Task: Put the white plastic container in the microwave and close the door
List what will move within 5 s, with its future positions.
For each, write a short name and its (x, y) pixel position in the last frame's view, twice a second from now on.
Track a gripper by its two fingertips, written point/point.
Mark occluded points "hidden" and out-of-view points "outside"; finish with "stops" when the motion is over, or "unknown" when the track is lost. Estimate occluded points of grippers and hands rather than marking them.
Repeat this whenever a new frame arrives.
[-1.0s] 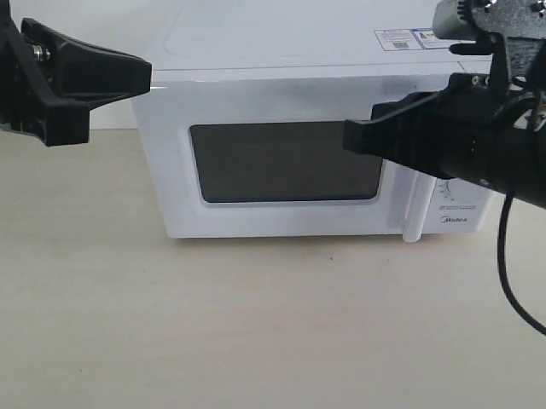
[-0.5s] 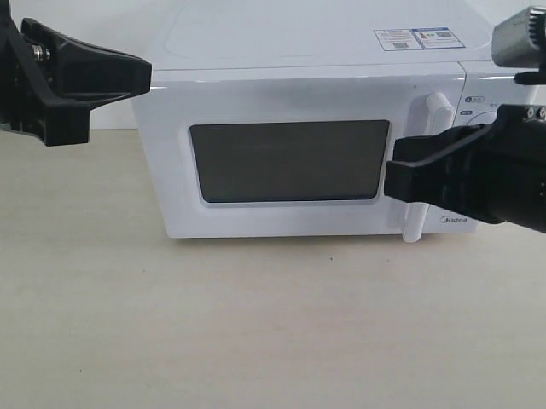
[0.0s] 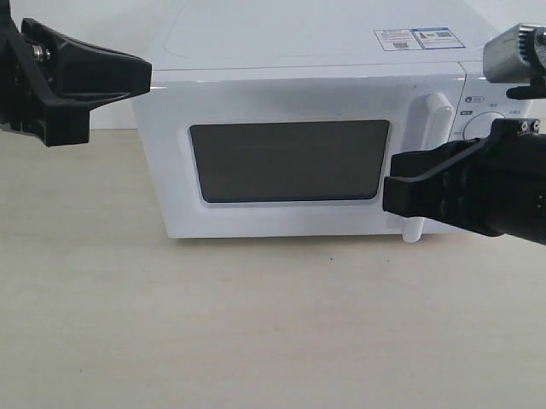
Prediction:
robot's left gripper: (149, 73)/(152, 75) (149, 72)/(151, 74) outside outside outside outside outside outside stops
robot's right gripper: (395, 163)/(396, 163) (395, 163)/(396, 163) (395, 163)/(396, 163) (396, 162)/(396, 162) (396, 162)/(396, 162) (396, 161)/(397, 161) (396, 161)/(397, 161) (396, 161)/(397, 161) (396, 161)/(397, 161) (398, 157)/(399, 157) (543, 126)/(544, 125)

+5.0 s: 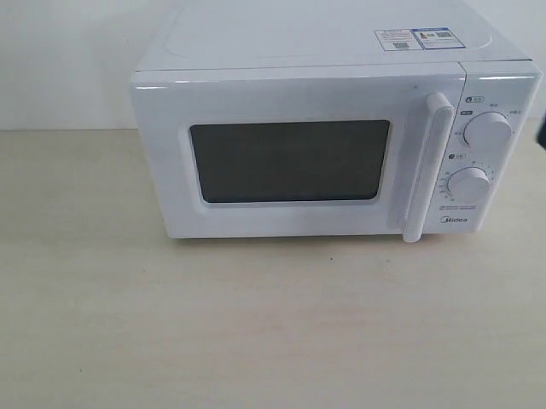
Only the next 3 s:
robot's right gripper: (543, 126)/(544, 125) outside outside outside stops

